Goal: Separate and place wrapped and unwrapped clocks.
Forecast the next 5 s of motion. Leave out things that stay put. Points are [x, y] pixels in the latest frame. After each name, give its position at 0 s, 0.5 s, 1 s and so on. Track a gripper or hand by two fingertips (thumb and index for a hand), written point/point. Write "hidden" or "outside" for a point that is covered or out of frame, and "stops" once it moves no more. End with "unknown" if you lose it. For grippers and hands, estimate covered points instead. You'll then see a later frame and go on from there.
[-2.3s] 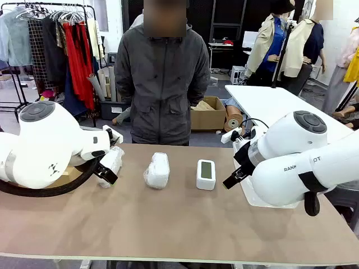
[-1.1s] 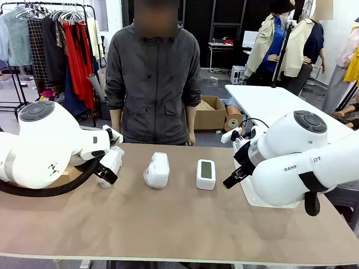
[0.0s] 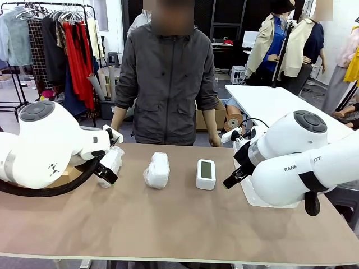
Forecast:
hand on the left: [117, 142]/[113, 147] [117, 142]/[113, 147] [123, 143]/[119, 149] [128, 145]/[125, 151] [132, 145]/[128, 151] [135, 145]/[131, 151] [136, 145]/[132, 151] [137, 145]/[133, 151] [137, 145]/[133, 151] [135, 145]/[131, 151] [132, 136]/[127, 140]
hand on the right: [211, 145]/[215, 150] [209, 143]/[213, 148] [203, 145]/[206, 150] [196, 147]/[200, 152] [196, 147]/[200, 152] [196, 147]/[200, 152] [197, 147]/[201, 152] [198, 147]/[201, 152] [199, 147]/[202, 152] [198, 147]/[201, 152] [194, 147]/[198, 152]
robot's left gripper: [114, 184]/[94, 171] [124, 188]/[106, 174] [121, 172]/[109, 160] [116, 164]/[113, 150] [115, 159]/[112, 145] [113, 160]/[112, 145] [97, 143]/[105, 128] [84, 128]/[94, 112] [82, 124]/[91, 109] stops
robot's right gripper: [242, 173]/[225, 185] [233, 175]/[216, 188] [227, 167]/[212, 178] [232, 155]/[225, 165] [234, 149]/[228, 160] [234, 149]/[228, 160] [230, 129]/[229, 141] [235, 115]/[237, 127] [239, 110]/[243, 122] [239, 112]/[243, 124] [239, 113]/[243, 125]

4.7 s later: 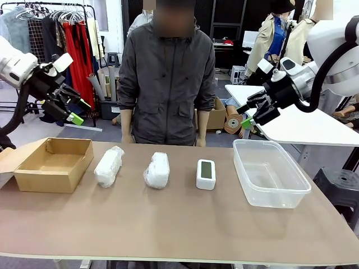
hand on the left: [134, 145]/[130, 151] [131, 130]/[125, 132] [127, 128]/[117, 133] [127, 129]/[113, 139] [131, 127]/[116, 139] [137, 124]/[121, 134] [140, 122]/[124, 132] stops
hand on the right: [196, 147]/[200, 152] [193, 147]/[196, 152] [191, 146]/[193, 151] [191, 146]/[194, 151] [196, 146]/[198, 151] [202, 147]/[205, 152] [205, 147]/[207, 152] stops
robot's left gripper: [81, 123]/[89, 109] [81, 124]/[89, 109] [81, 124]/[89, 109] [81, 124]/[89, 109] [81, 124]/[89, 109] [81, 124]/[89, 109] [81, 124]/[89, 109] [82, 125]/[90, 111] [95, 132]/[90, 124] [105, 144]/[96, 134] [105, 144]/[96, 134]

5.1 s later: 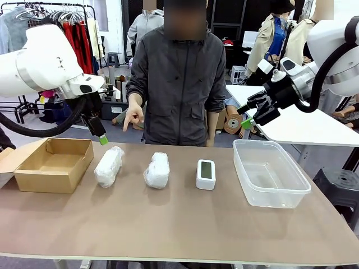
white bubble-wrapped clock: [109, 166] [109, 166] [109, 166] [109, 166] [109, 166] [109, 166] [109, 166] [109, 166] [109, 157] [107, 132] [104, 108]
hand on the left: [141, 122]/[124, 131] [141, 122]/[124, 132] [140, 123]/[124, 132] [140, 123]/[124, 132] [141, 123]/[125, 132] [140, 123]/[125, 133] [140, 124]/[125, 133] [141, 125]/[125, 133] [141, 128]/[127, 136] [140, 134]/[130, 141] [139, 141]/[133, 147]
robot's left gripper: [105, 144]/[96, 134] [109, 147]/[95, 138] [123, 152]/[101, 144] [128, 155]/[106, 148] [122, 160]/[101, 153] [118, 162]/[97, 156] [120, 168]/[98, 164] [116, 170]/[101, 168] [115, 169]/[102, 166] [111, 148]/[97, 145] [107, 116]/[93, 113]

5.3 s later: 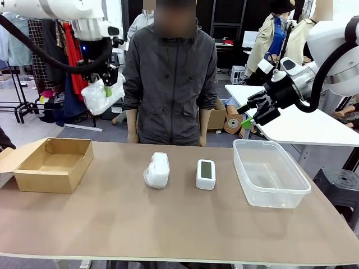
white bubble-wrapped clock: [103, 94] [106, 90] [107, 89] [107, 89] [107, 89] [101, 97] [86, 112] [66, 125] [50, 132] [47, 134] [48, 139]
hand on the left: [139, 145]/[135, 151] [134, 145]/[131, 151] [132, 145]/[128, 151] [130, 145]/[127, 151] [130, 143]/[126, 148] outside outside outside outside outside outside
hand on the right: [200, 146]/[202, 152] [195, 146]/[197, 151] [192, 146]/[194, 151] [191, 146]/[193, 151] [192, 145]/[194, 149] outside outside outside outside outside outside
robot's left gripper: [110, 98]/[96, 95] [113, 92]/[100, 89] [113, 92]/[100, 89] [113, 92]/[100, 89] [113, 92]/[100, 89] [110, 101]/[96, 98] [95, 118]/[80, 115] [73, 129]/[56, 127] [55, 135]/[38, 133] [54, 137]/[37, 134] [56, 140]/[39, 137]

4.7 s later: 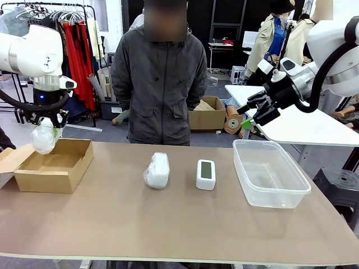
white bubble-wrapped clock: [47, 134] [49, 142] [49, 149] [50, 155] [50, 158] [49, 158] [47, 159] stops
robot's left gripper: [55, 137]/[37, 134] [56, 144]/[40, 141] [54, 153]/[38, 150] [57, 160]/[41, 157] [57, 160]/[42, 157] [55, 161]/[40, 157] [54, 162]/[39, 159] [53, 162]/[38, 159] [57, 161]/[33, 155] [55, 153]/[29, 146] [56, 146]/[30, 141]

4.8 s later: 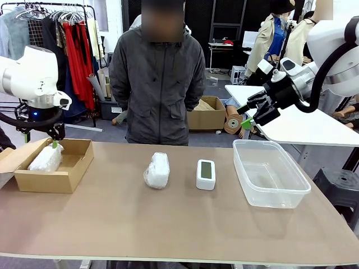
robot's left gripper: [53, 148]/[27, 143] [58, 143]/[32, 140] [59, 144]/[32, 141] [59, 144]/[33, 141] [77, 126]/[58, 126] [79, 105]/[74, 105] [79, 96]/[83, 89] [75, 101]/[84, 88] [75, 101]/[84, 88] [84, 110]/[93, 96] [93, 118]/[101, 103]

